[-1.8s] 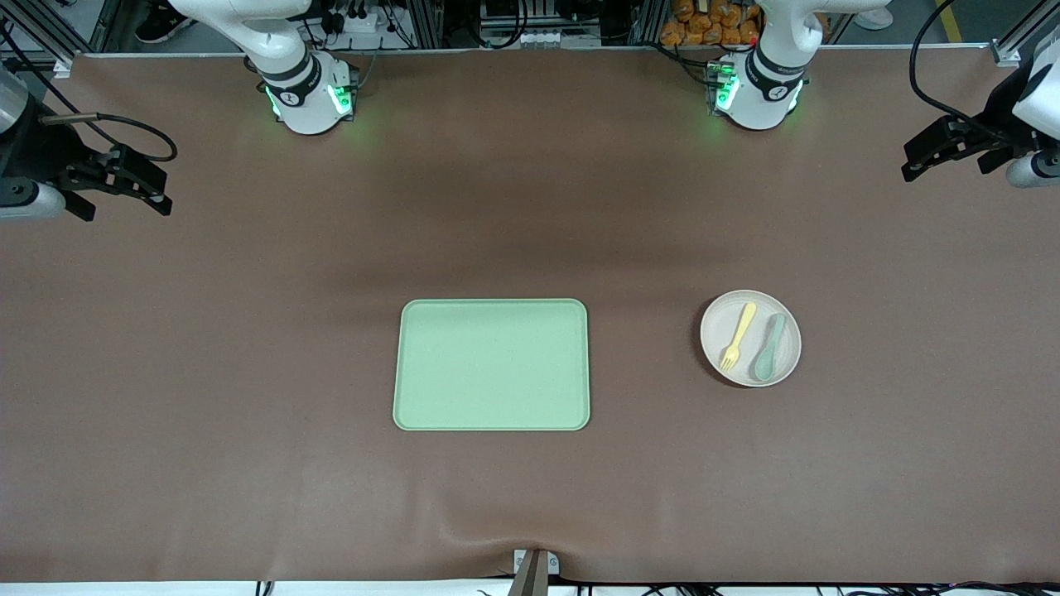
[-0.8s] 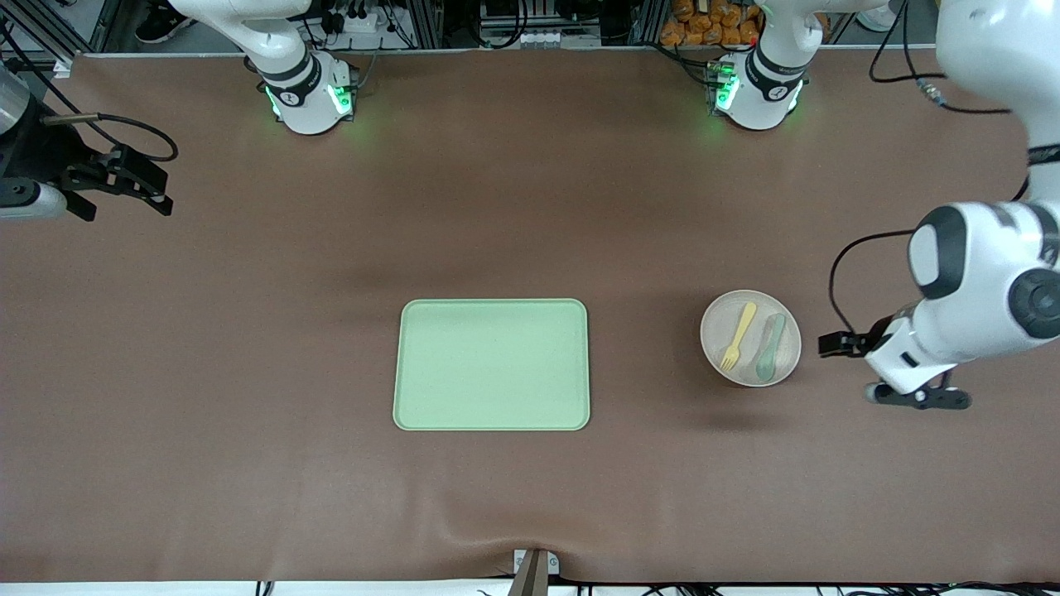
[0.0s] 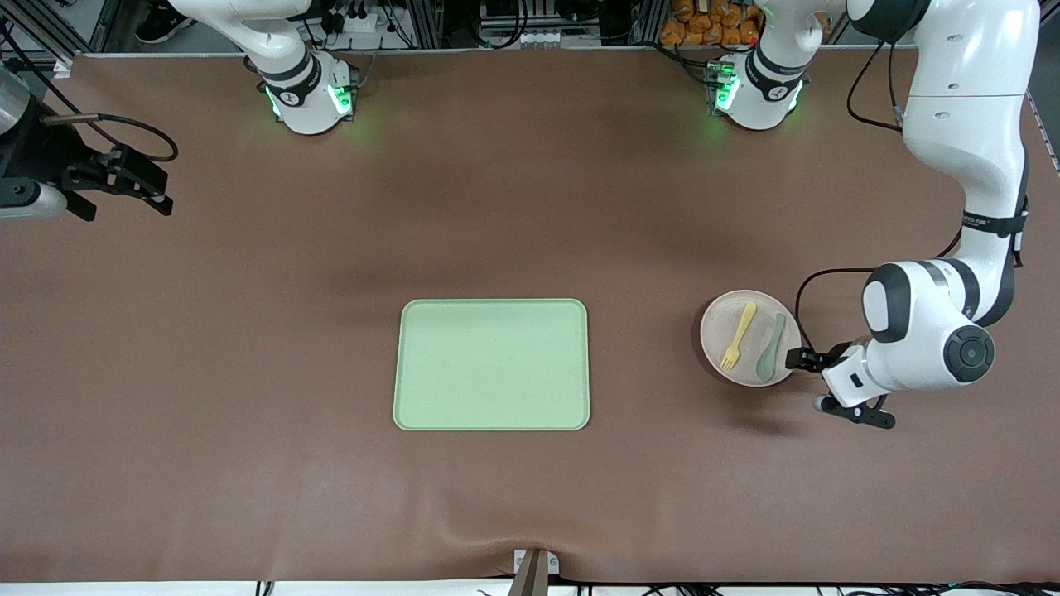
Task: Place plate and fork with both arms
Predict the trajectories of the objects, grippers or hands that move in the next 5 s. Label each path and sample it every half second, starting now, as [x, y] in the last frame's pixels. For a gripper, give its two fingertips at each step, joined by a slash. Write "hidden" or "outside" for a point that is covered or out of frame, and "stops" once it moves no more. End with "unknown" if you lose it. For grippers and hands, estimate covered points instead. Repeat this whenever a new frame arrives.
round beige plate: [750, 338] [750, 338] [750, 338] [747, 345] [741, 347] [730, 350] [712, 352] [706, 354] [686, 358] [662, 362] [625, 364]
yellow fork: [739, 336] [739, 336] [739, 336] [739, 346] [733, 349] [722, 353] [706, 356] [700, 357] [680, 361] [657, 364] [620, 365]
pale green spoon: [770, 346] [770, 346] [770, 346] [770, 350] [765, 354] [753, 355] [735, 356] [731, 357] [711, 359] [688, 361] [651, 361]
robot's left gripper: [788, 364]/[823, 374] [786, 359]/[810, 368] [788, 359]/[803, 366] [789, 361]/[791, 362] [784, 363]/[786, 364] [777, 364]/[779, 365] [757, 365]/[759, 366] [752, 366]/[753, 366] [740, 366]/[741, 366] [710, 367]/[711, 367] [674, 363]/[676, 363]

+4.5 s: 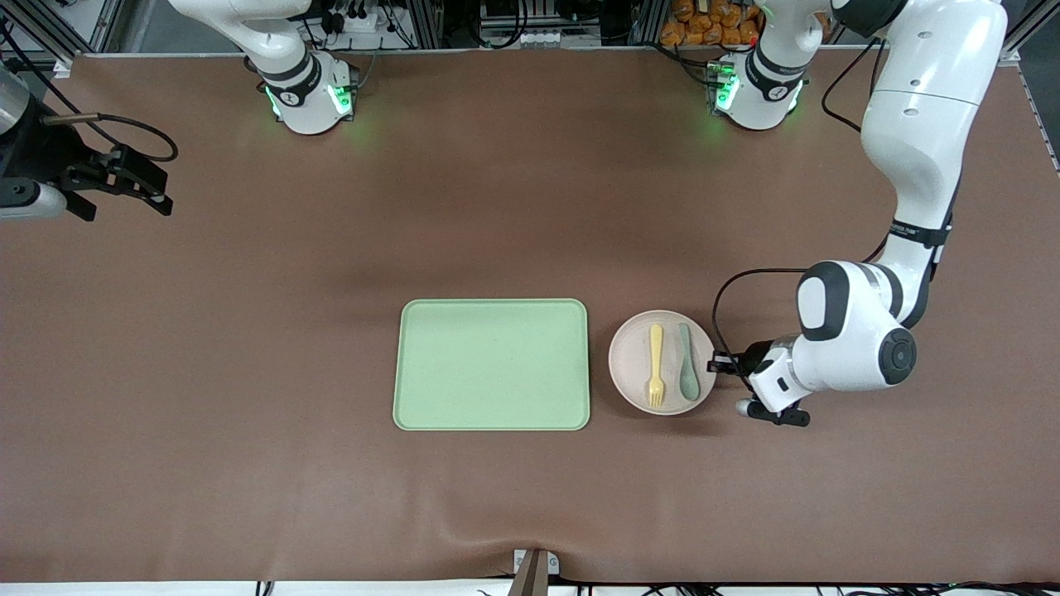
round beige plate: [661, 363] [624, 364] [586, 365] [555, 365] [533, 362] [517, 361] stops
yellow fork: [656, 364] [619, 366] [581, 367] [550, 367] [528, 366] [513, 365] stops
pale green spoon: [687, 361] [650, 361] [613, 361] [581, 360] [558, 359] [542, 359] stops
robot's left gripper: [709, 367]/[710, 367] [673, 363]/[674, 363] [639, 363]/[641, 363] [600, 362]/[602, 362] [576, 360]/[578, 360] [560, 361]/[562, 362] [542, 364]/[571, 368] [597, 373]/[645, 375] [718, 351]/[774, 348] [831, 267]/[894, 256] [860, 240]/[927, 226]
robot's right gripper: [95, 213]/[167, 208] [95, 213]/[167, 208] [95, 213]/[167, 208] [95, 213]/[167, 208] [95, 213]/[167, 208] [95, 213]/[167, 208] [94, 214]/[167, 208] [104, 223]/[176, 218] [148, 247]/[216, 239] [236, 317]/[300, 303] [353, 347]/[409, 340]

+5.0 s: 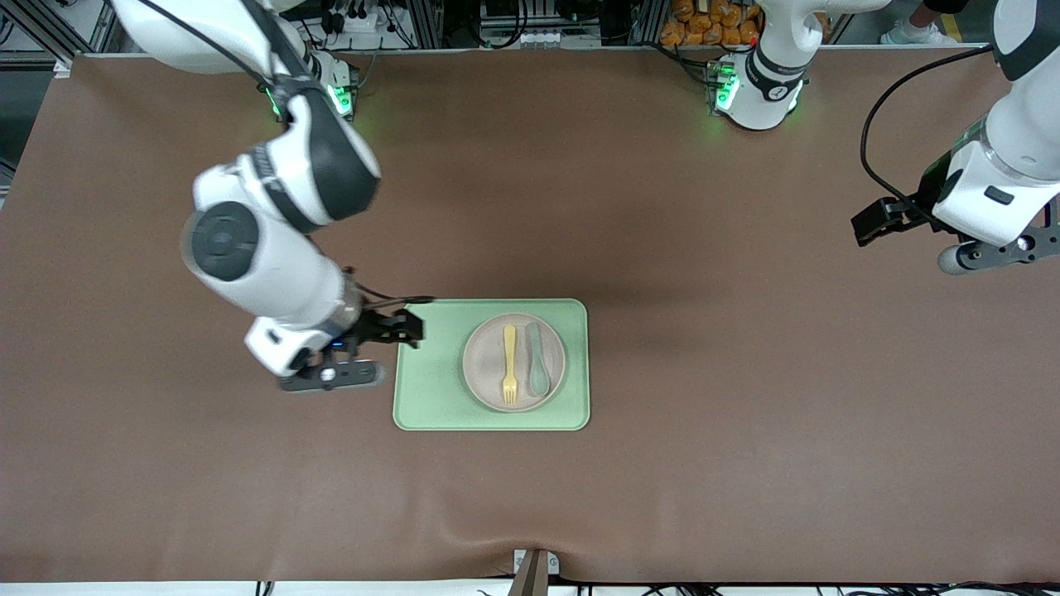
yellow fork: [510, 364] [510, 364] [510, 364] [510, 364] [510, 364] [509, 364] [507, 364] [502, 370] [461, 386] [439, 384] [436, 374]
robot's left gripper: [861, 240]/[928, 226] [866, 240]/[933, 227] [886, 236]/[956, 228] [893, 239]/[963, 231] [919, 232]/[987, 225] [915, 230]/[983, 224] [914, 229]/[982, 223] [918, 230]/[986, 223] [920, 235]/[988, 228] stops
robot's right gripper: [359, 346]/[415, 340] [430, 358]/[481, 353] [463, 361]/[503, 359] [478, 356]/[510, 354] [484, 353]/[512, 350] [486, 350]/[513, 348] [496, 349]/[506, 348] [496, 353]/[505, 352] [455, 372]/[465, 372] [430, 362]/[440, 362] [428, 355]/[438, 355]

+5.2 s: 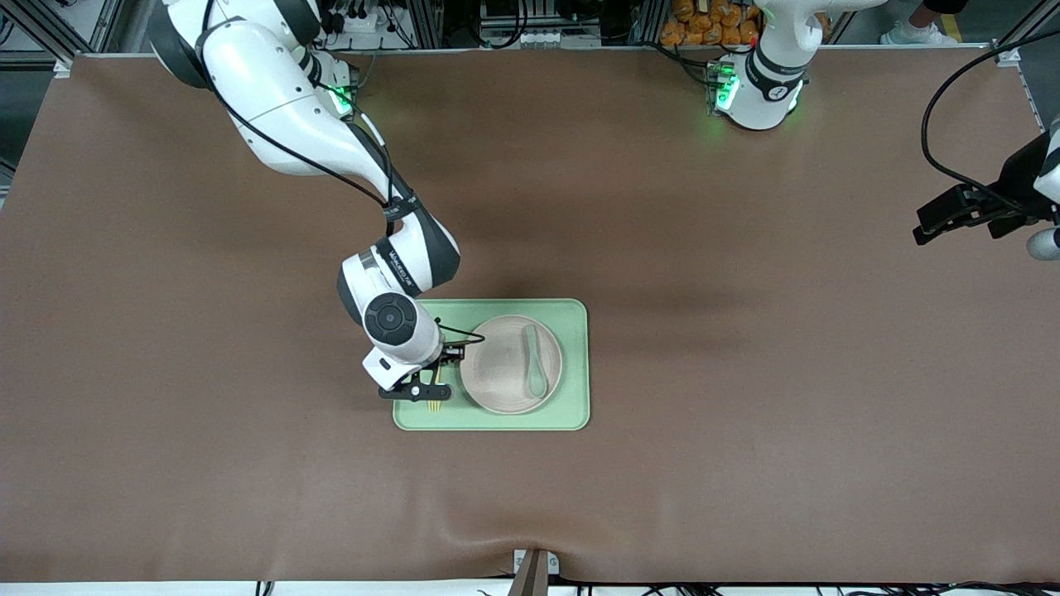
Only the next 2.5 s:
robot's right gripper: [423, 354]/[441, 354] [386, 360]/[433, 362] [316, 365]/[368, 369] [264, 353]/[317, 360] [208, 288]/[270, 295] [138, 208]/[208, 214]

